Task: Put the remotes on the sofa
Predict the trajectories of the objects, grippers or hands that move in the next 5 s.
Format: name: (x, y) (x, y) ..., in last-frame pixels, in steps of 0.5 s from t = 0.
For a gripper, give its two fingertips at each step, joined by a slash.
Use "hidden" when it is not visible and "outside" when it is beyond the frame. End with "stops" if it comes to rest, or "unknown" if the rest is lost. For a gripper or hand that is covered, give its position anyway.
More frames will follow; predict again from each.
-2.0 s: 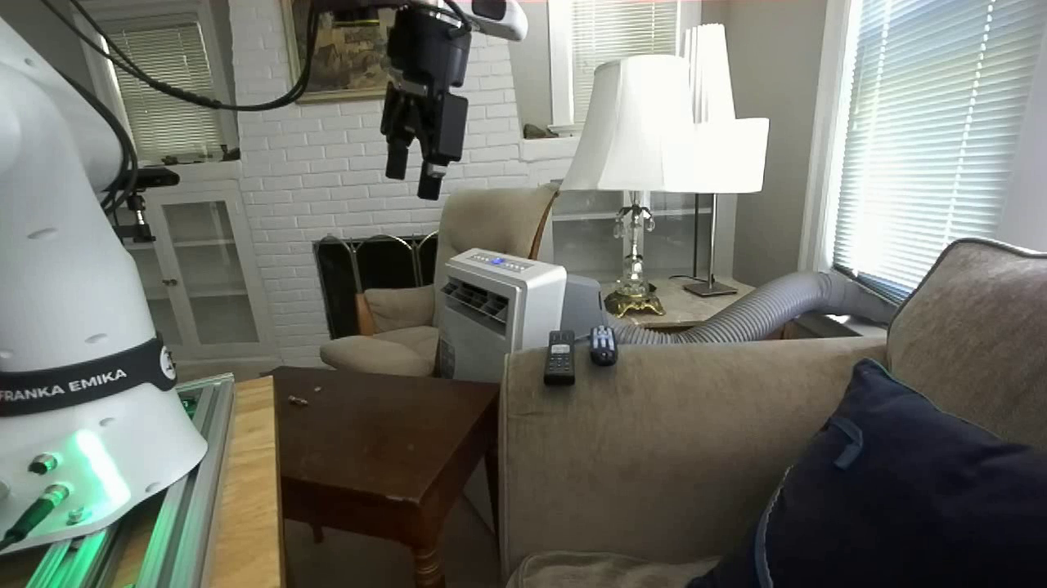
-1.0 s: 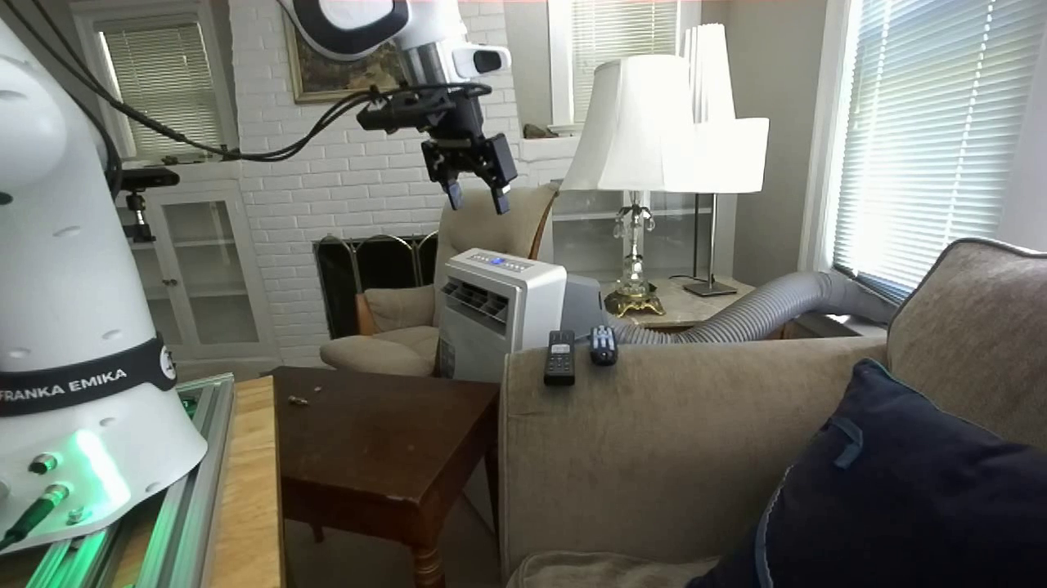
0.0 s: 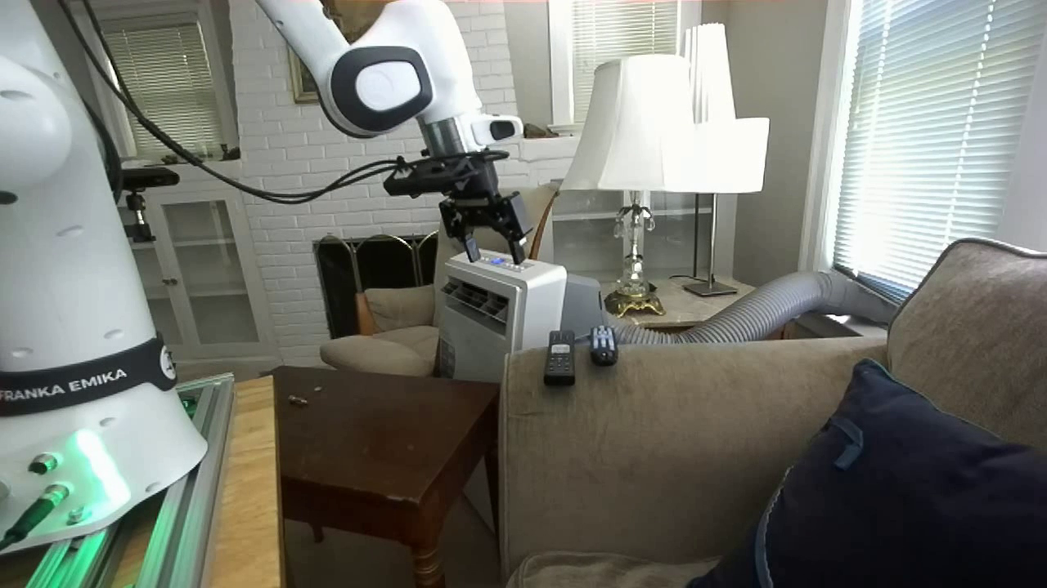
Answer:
black rectangular remote: (560, 358) (560, 358) (560, 358) (560, 358) (560, 358) (560, 358) (560, 358) (560, 358) (560, 363) (566, 399) (602, 451)
gripper: (521, 262)/(479, 261) (543, 285)/(499, 287) (567, 298)/(523, 301) (574, 326)/(530, 327) (574, 339)/(530, 339) (575, 341)/(532, 341) (584, 345)/(542, 345) (581, 355)/(547, 354) (579, 359)/(554, 358) (595, 389)/(568, 386) (601, 418)/(573, 415)

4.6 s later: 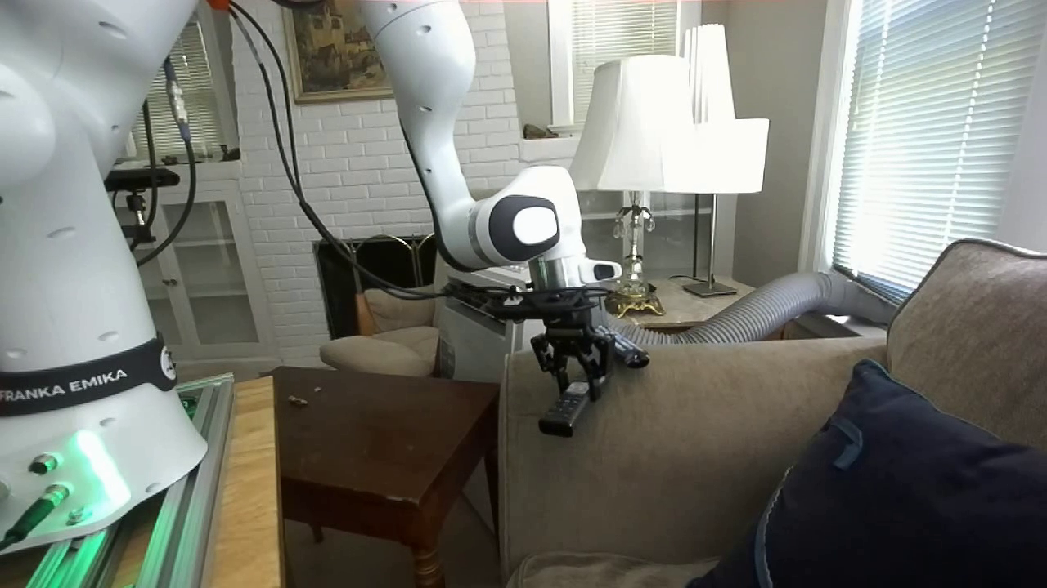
black rectangular remote: (568, 407) (611, 462) (667, 542) (684, 567) stops
gripper: (596, 398)/(569, 395) (600, 422)/(573, 419) (592, 437)/(573, 427) (601, 433)/(571, 413) (614, 371)/(574, 357) (616, 308)/(569, 306) (623, 292)/(573, 296) (628, 300)/(580, 312) (633, 312)/(591, 328) (629, 327)/(588, 340) (632, 334)/(591, 345)

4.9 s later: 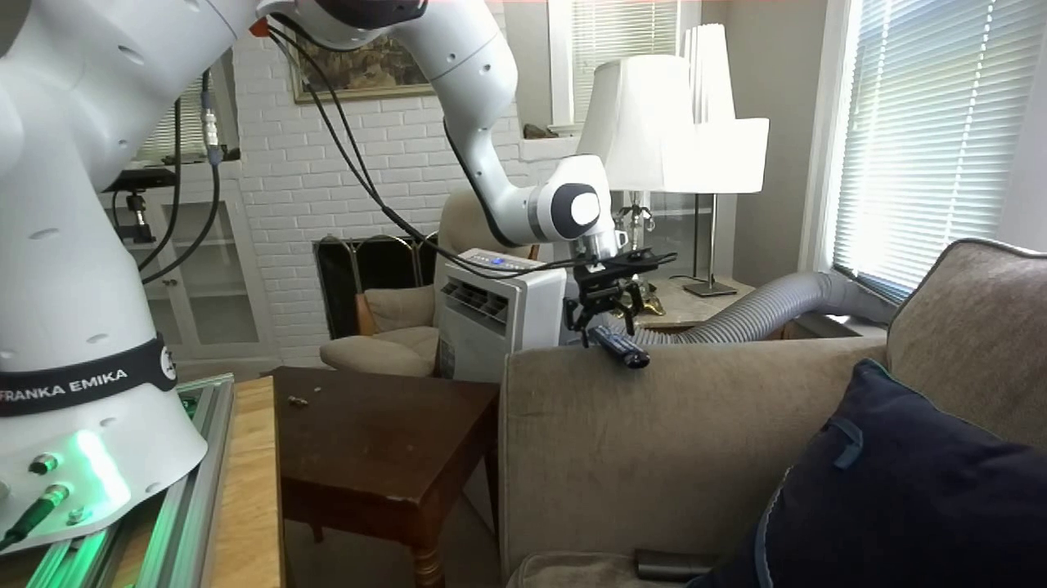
rounded remote with light buttons: (618, 345) (618, 345) (623, 347) (642, 385) (650, 458) (650, 512) (669, 568) hidden hidden hidden hidden
gripper: (630, 335)/(588, 347) (625, 337)/(591, 346) (621, 344)/(597, 350) (666, 370)/(637, 373) (683, 458)/(649, 451) (688, 509)/(652, 497) (715, 569)/(676, 553) outside outside outside outside

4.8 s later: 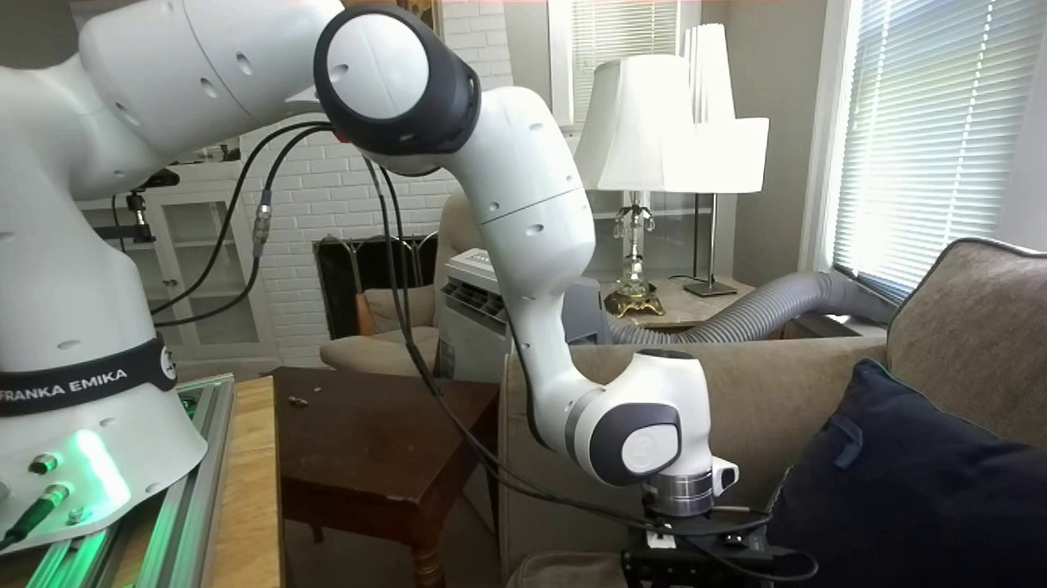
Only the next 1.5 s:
gripper: outside outside (694, 578)/(622, 558) (659, 449)/(599, 431)

